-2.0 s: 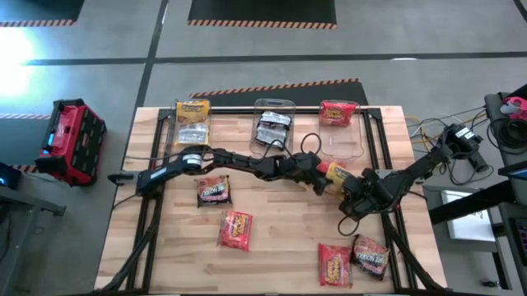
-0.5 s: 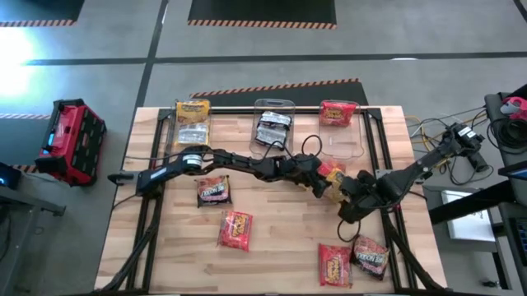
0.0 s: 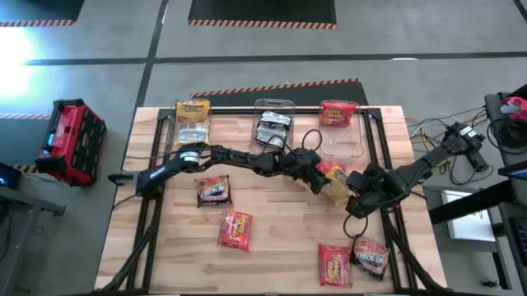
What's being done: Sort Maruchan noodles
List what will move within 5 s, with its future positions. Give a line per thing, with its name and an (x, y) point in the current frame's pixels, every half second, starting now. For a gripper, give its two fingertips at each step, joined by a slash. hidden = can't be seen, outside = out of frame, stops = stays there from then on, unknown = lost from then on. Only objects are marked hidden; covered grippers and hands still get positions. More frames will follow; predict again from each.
yellow noodle packet: (336, 185) (320, 155) (285, 139) (239, 122) (209, 116) (194, 119) (196, 126) (206, 129) (201, 123) stops
robot's left gripper: (328, 177)/(330, 180) (312, 151)/(314, 155) (272, 133)/(275, 136) (227, 123)/(231, 126) (193, 120)/(198, 121) (186, 125)/(191, 125) (189, 131)/(194, 132) (202, 132)/(206, 132) (197, 125)/(201, 125) (197, 121)/(202, 122) (199, 120)/(204, 121)

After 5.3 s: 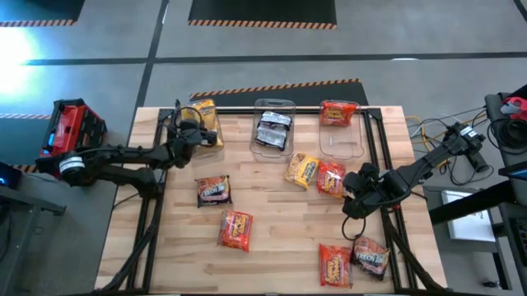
robot's left gripper: (197, 120)/(204, 121) (188, 120)/(199, 122) (182, 111)/(194, 113) (223, 130)/(232, 134) (231, 178)/(237, 185) (235, 214)/(241, 220) (227, 229)/(236, 235) (214, 236)/(224, 238) (214, 231)/(226, 234) (225, 228)/(236, 230) (229, 223)/(240, 225)

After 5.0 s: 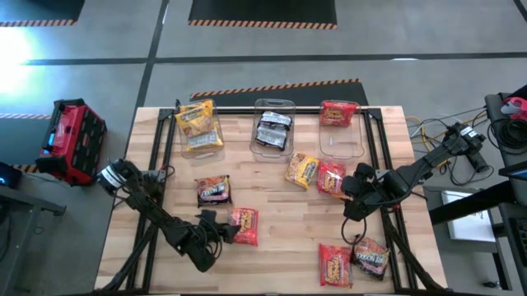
red noodle packet: (243, 226) (243, 226) (245, 226) (246, 228) (249, 230) (252, 231) (254, 232) (259, 233) (262, 233) stops
robot's left gripper: (229, 223)/(240, 225) (230, 223)/(241, 225) (233, 225)/(242, 228) (236, 226)/(241, 227) (237, 224)/(242, 226) (238, 226)/(241, 228) (242, 231)/(248, 234) (246, 229)/(253, 233) (254, 224)/(260, 227) (253, 223)/(260, 226) (256, 228)/(262, 231)
robot's right gripper: (341, 199)/(345, 185) (341, 199)/(345, 185) (341, 199)/(345, 185) (341, 199)/(345, 184) (328, 206)/(331, 192) (321, 208)/(325, 194) (309, 226)/(315, 215) (294, 236)/(298, 225) (287, 235)/(289, 224) (282, 235)/(284, 224) (277, 226)/(280, 215)

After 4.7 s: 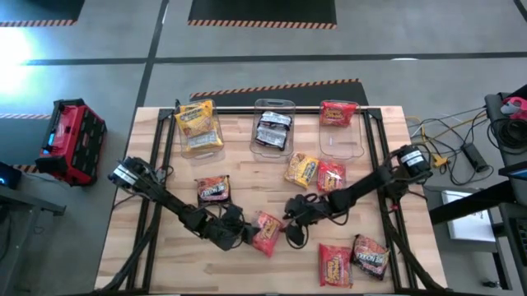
red noodle packet: (265, 234) (264, 232) (264, 232) (268, 236) (278, 215) (283, 205) (288, 195) (290, 192) (293, 193) (300, 185) (312, 165)
robot's left gripper: (253, 228)/(260, 231) (256, 227)/(263, 230) (257, 227)/(261, 229) (260, 230)/(264, 233) (268, 211)/(272, 215) (272, 194)/(277, 198) (278, 190)/(283, 194) (280, 188)/(285, 192) (282, 189)/(287, 194) (283, 192)/(290, 202) (273, 186)/(281, 197)
robot's right gripper: (280, 230)/(282, 219) (277, 225)/(280, 214) (277, 227)/(280, 216) (292, 236)/(292, 225) (295, 220)/(295, 210) (300, 203)/(302, 193) (296, 202)/(296, 190) (295, 201)/(295, 190) (295, 199)/(295, 193) (299, 198)/(298, 192) (313, 177)/(315, 171)

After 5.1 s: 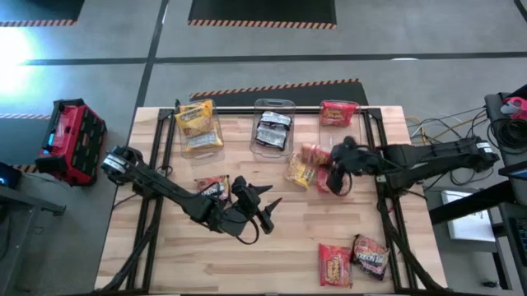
red noodle packet: (315, 156) (334, 119) (334, 120) stops
robot's left gripper: (273, 186)/(281, 197) (273, 186)/(281, 197) (271, 186)/(279, 197) (269, 181)/(277, 192) (268, 175)/(276, 185) (268, 172)/(276, 182) (267, 172)/(276, 182) (267, 171)/(275, 181) (266, 171)/(275, 181) (267, 176)/(276, 185) (267, 190)/(274, 198)
robot's right gripper: (319, 166)/(322, 160) (349, 132)/(352, 126) (352, 128)/(354, 122) (345, 130)/(345, 124) (345, 126)/(345, 120) (345, 125)/(345, 119) (343, 128)/(342, 122) (348, 131)/(346, 123) (348, 122)/(347, 112) (325, 140)/(329, 133) (323, 183)/(323, 175)

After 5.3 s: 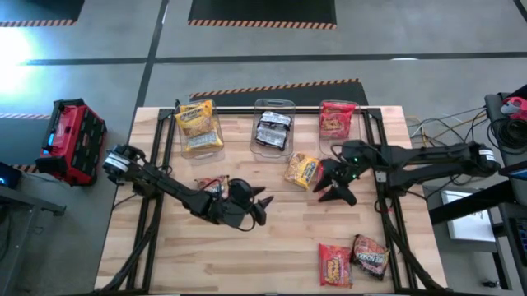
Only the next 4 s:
black Fire Noodle packet: (370, 257) (370, 257) (370, 257) (370, 257) (363, 248) (351, 233) (344, 223) (341, 222) (321, 217)
robot's left gripper: (266, 189)/(273, 197) (270, 199)/(277, 207) (281, 202)/(287, 211) (284, 203)/(290, 212) (283, 203)/(290, 212) (283, 203)/(290, 212) (284, 206)/(291, 215) (285, 211)/(291, 219) (286, 212)/(291, 220)
robot's right gripper: (318, 200)/(314, 192) (327, 225)/(323, 219) (353, 247)/(352, 240) (369, 258)/(369, 251) (367, 262)/(366, 254) (341, 230)/(340, 223) (346, 233)/(346, 228) (346, 231)/(345, 227) (325, 229)/(324, 225)

